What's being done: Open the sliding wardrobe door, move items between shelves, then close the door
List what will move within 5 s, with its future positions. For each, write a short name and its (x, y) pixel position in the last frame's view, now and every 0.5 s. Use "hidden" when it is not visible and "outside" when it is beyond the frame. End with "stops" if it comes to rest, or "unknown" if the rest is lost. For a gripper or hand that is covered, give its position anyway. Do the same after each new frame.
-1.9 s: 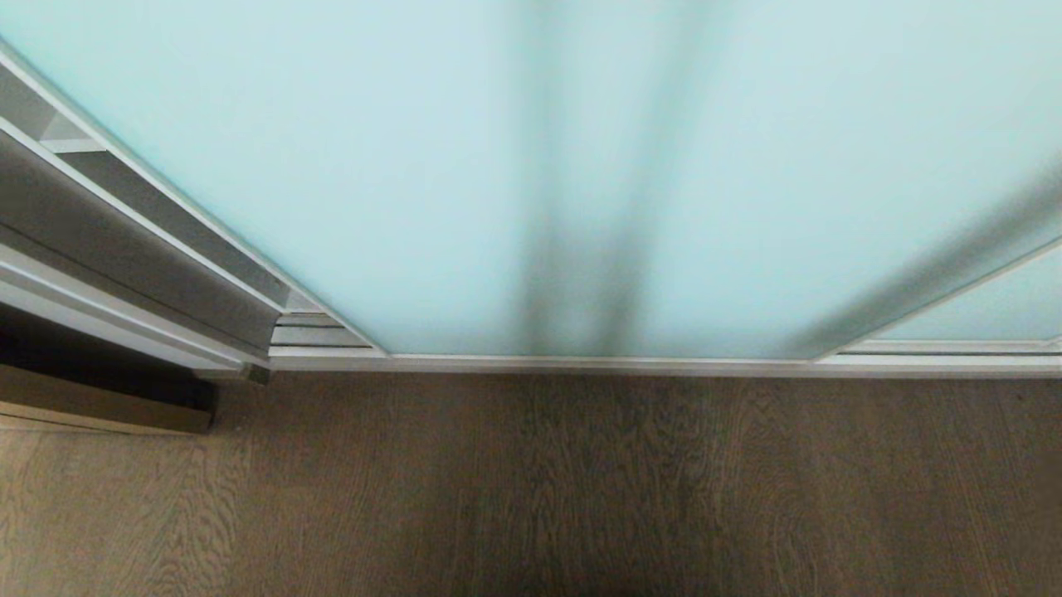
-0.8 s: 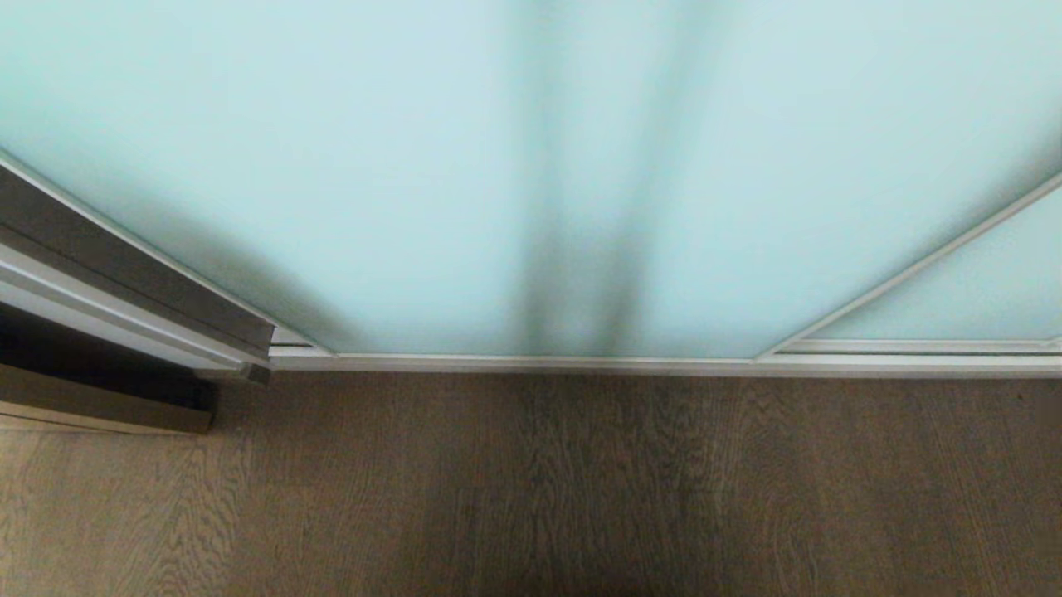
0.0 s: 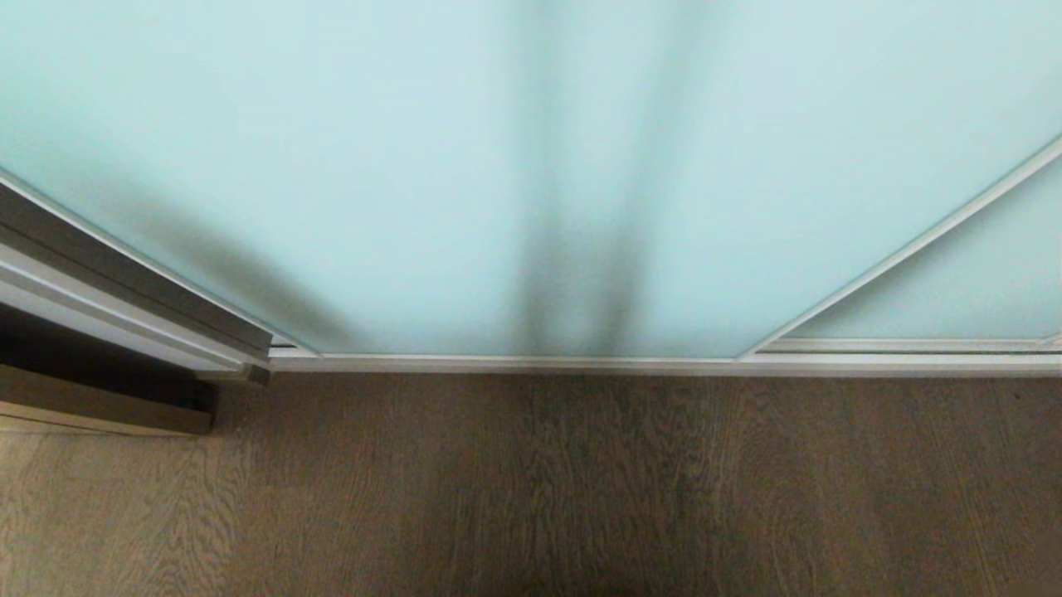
frosted glass sliding wardrobe door: (524, 163) (501, 161) (483, 159) (496, 160) (502, 161) (494, 159) stops

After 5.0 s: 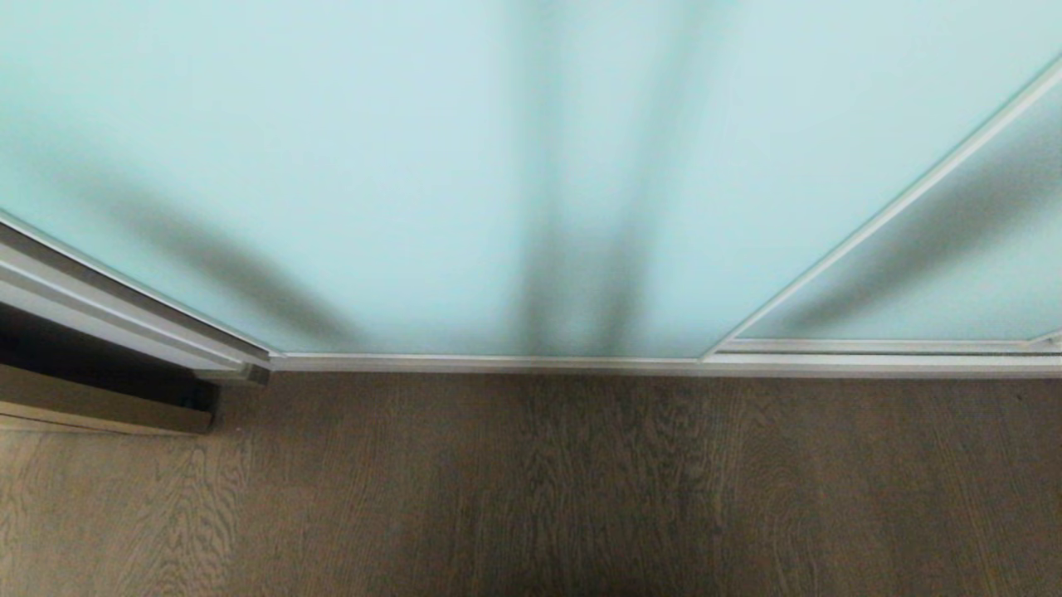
frosted glass sliding wardrobe door: (491, 159) (491, 159) (491, 159) (491, 159) (489, 159) (517, 161) (555, 161) (595, 159) stops

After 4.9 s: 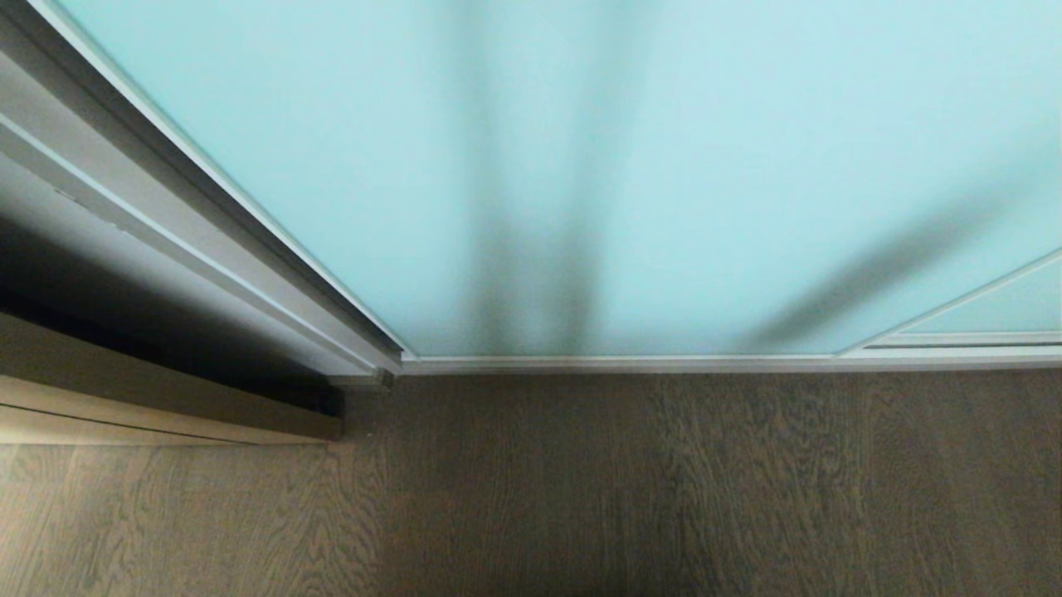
frosted glass sliding wardrobe door: (602, 159) (602, 159) (602, 159) (602, 159) (602, 159) (602, 159) (604, 159) (606, 159) (608, 159) (616, 159) (624, 159)

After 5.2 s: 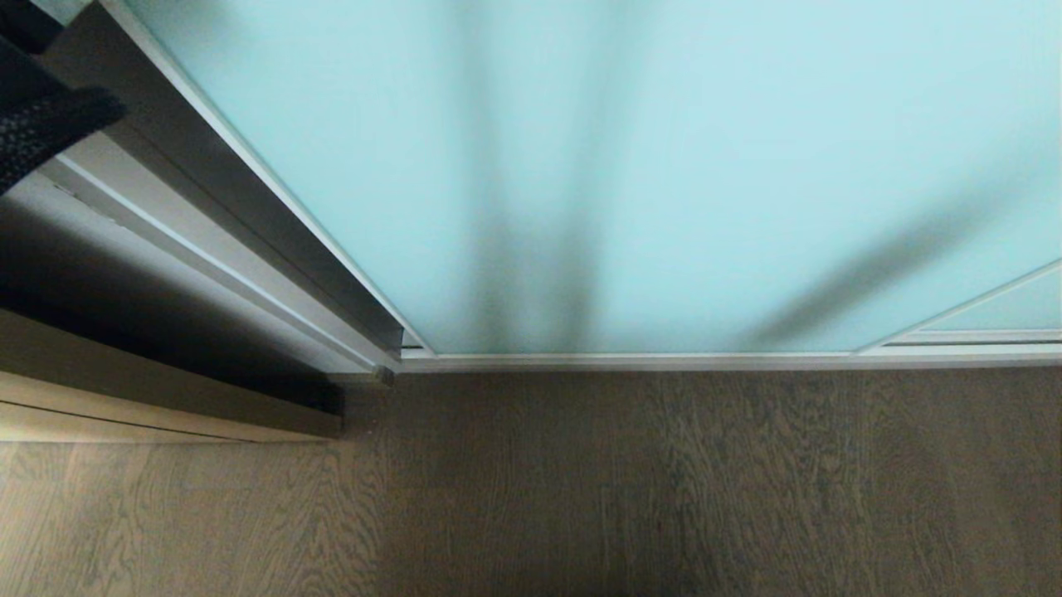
frosted glass sliding wardrobe door: (626, 159) (626, 159) (627, 159) (640, 158) (650, 158) (645, 157) (637, 156) (652, 156) (666, 156) (674, 156) (676, 156)

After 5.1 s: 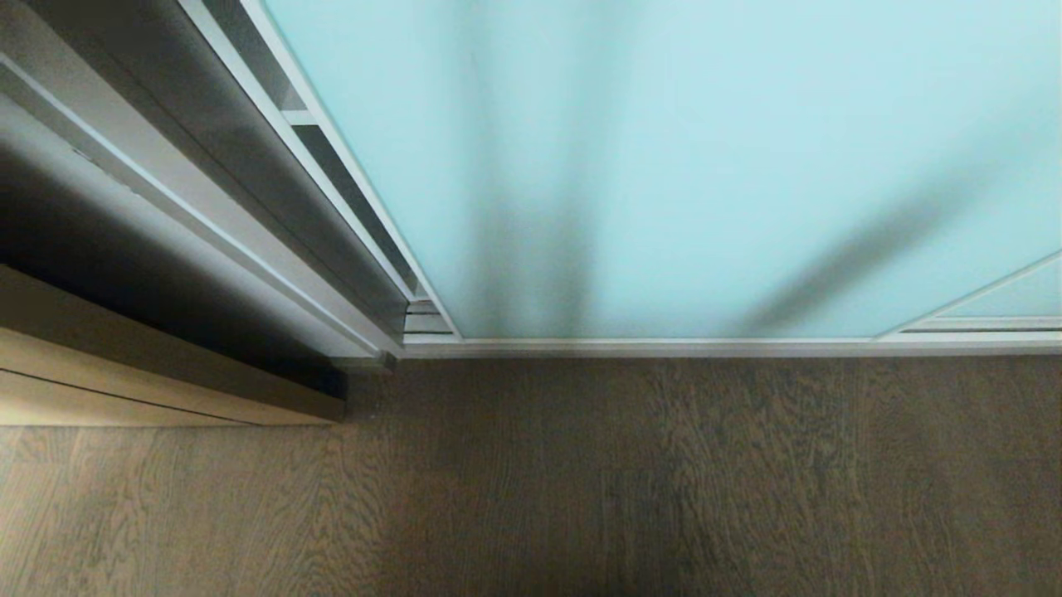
frosted glass sliding wardrobe door: (677, 156) (700, 157) (731, 159) (780, 164) (831, 169) (866, 175) (901, 182) (923, 187) (942, 193) (953, 199) (962, 206)

